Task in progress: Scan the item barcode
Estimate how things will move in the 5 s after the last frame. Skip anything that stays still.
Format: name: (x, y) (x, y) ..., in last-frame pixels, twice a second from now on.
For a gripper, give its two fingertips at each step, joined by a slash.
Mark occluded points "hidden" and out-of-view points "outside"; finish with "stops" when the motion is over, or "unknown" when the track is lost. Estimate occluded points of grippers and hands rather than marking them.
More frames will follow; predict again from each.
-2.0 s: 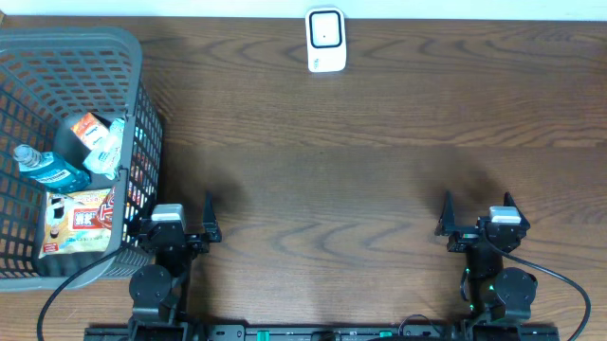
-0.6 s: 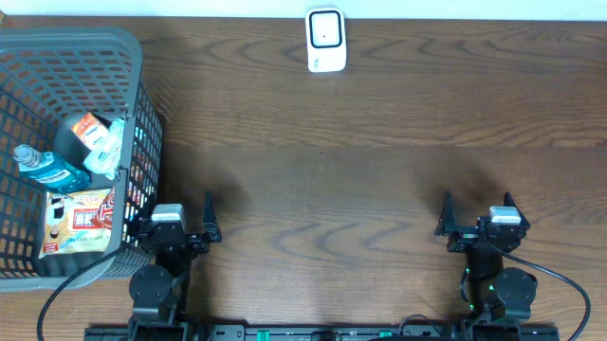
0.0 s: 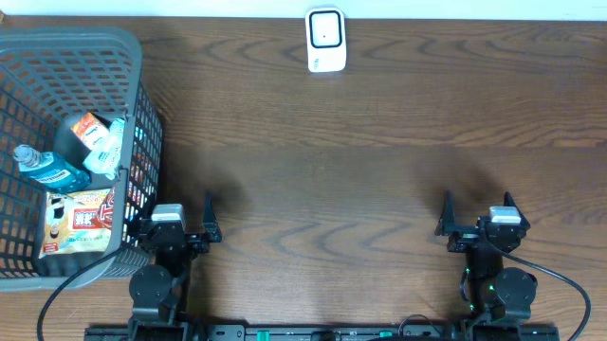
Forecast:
robot's left gripper: (155, 194)/(206, 193) (154, 194)/(205, 193) (182, 190)/(231, 200) (190, 170)/(241, 193) (154, 137)/(217, 154) (105, 148)/(174, 144) (30, 105)/(92, 63) outside/(16, 103) (21, 178)/(30, 127) (38, 180)/(48, 135) (37, 183)/(47, 141)

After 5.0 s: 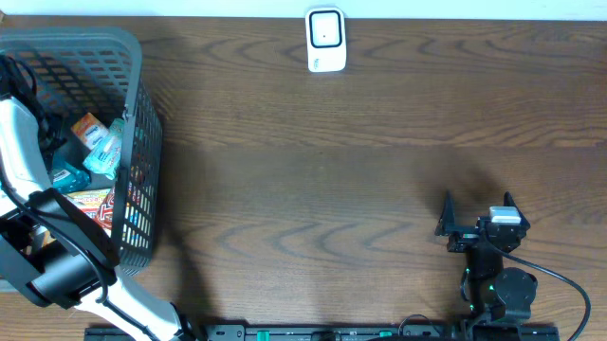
blue mouthwash bottle: (53, 170) (56, 168) (59, 167) (53, 142) (70, 112) (213, 106) (275, 123) (320, 140) (347, 148) stops
robot's left gripper: (37, 183)/(47, 141) (38, 178)/(45, 149) (37, 171)/(42, 156) (17, 146)/(20, 126) (42, 123)/(46, 101) (201, 101)/(217, 90) (310, 129)/(327, 134) (346, 131)/(358, 141) (347, 134)/(357, 145) (343, 128)/(360, 153) (335, 112)/(362, 152)

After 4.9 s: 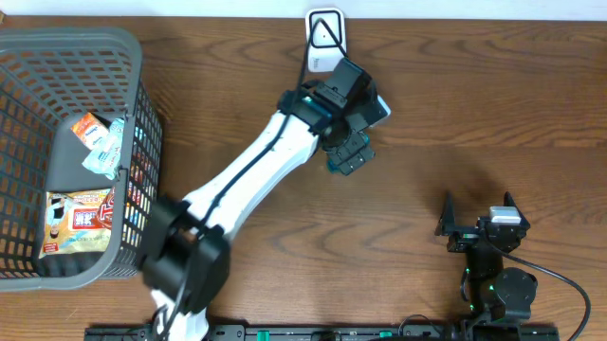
red Top chocolate bar: (118, 196) (118, 196) hidden (118, 196) (118, 196) (118, 196) hidden hidden hidden (89, 141) (83, 112)
robot's left gripper: (336, 120)/(361, 157) (298, 81)/(339, 122) (178, 55)/(245, 63) (15, 171)/(40, 109) (53, 213)/(65, 161) (82, 229)/(97, 183) (102, 237)/(118, 194) (108, 230)/(120, 200) (110, 211)/(111, 210) (72, 178)/(73, 176) (48, 131)/(49, 129)

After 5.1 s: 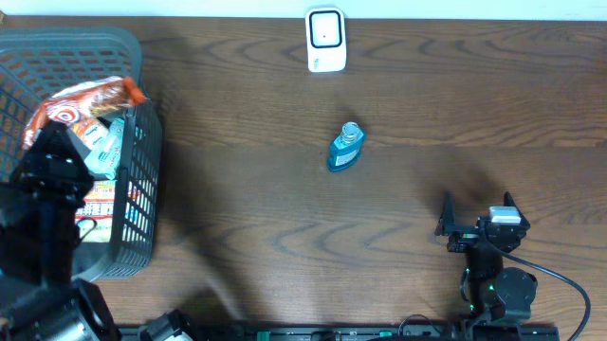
red Top chocolate bar: (82, 105) (189, 137) (282, 168) (306, 178) (313, 184) (316, 185) (316, 184) (317, 184) (316, 184) (315, 182) (312, 179)
robot's left gripper: (58, 124)/(59, 123) (174, 134)/(175, 134) (258, 157)/(260, 157) (296, 171)/(297, 171) (298, 183)/(300, 182) (283, 190)/(313, 179) (287, 190)/(288, 190) (286, 167)/(287, 166) (295, 162)/(297, 161) (300, 173)/(301, 173) (281, 169)/(282, 168)

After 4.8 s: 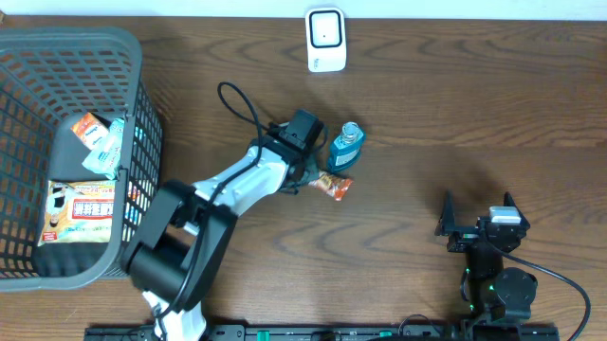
yellow snack bag: (89, 212) (89, 212) (89, 212) (89, 212) (89, 210) (85, 201) (66, 174) (47, 147) (99, 124) (256, 106) (362, 143)
robot's left gripper: (296, 174)/(298, 174) (241, 135)/(288, 127) (81, 112)/(133, 76) (39, 209)/(57, 156) (76, 240)/(88, 196) (86, 228)/(95, 194) (91, 212)/(92, 209) (34, 168)/(35, 164) (57, 105)/(59, 102) (256, 96)/(259, 96) (363, 132)/(366, 134)

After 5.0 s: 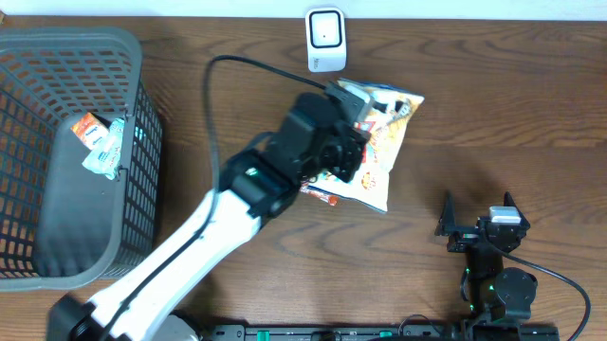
yellow snack bag: (362, 143) (371, 162) (380, 182) (387, 197) stops
robot's left gripper: (363, 132)/(366, 134) (384, 169)/(387, 171) (386, 186)/(388, 188) (369, 178)/(401, 204) (357, 180)/(392, 206) (343, 166)/(385, 198) (167, 73)/(230, 69) (26, 156)/(51, 101) (61, 175)/(77, 130) (78, 183)/(97, 142) (92, 189)/(110, 151)

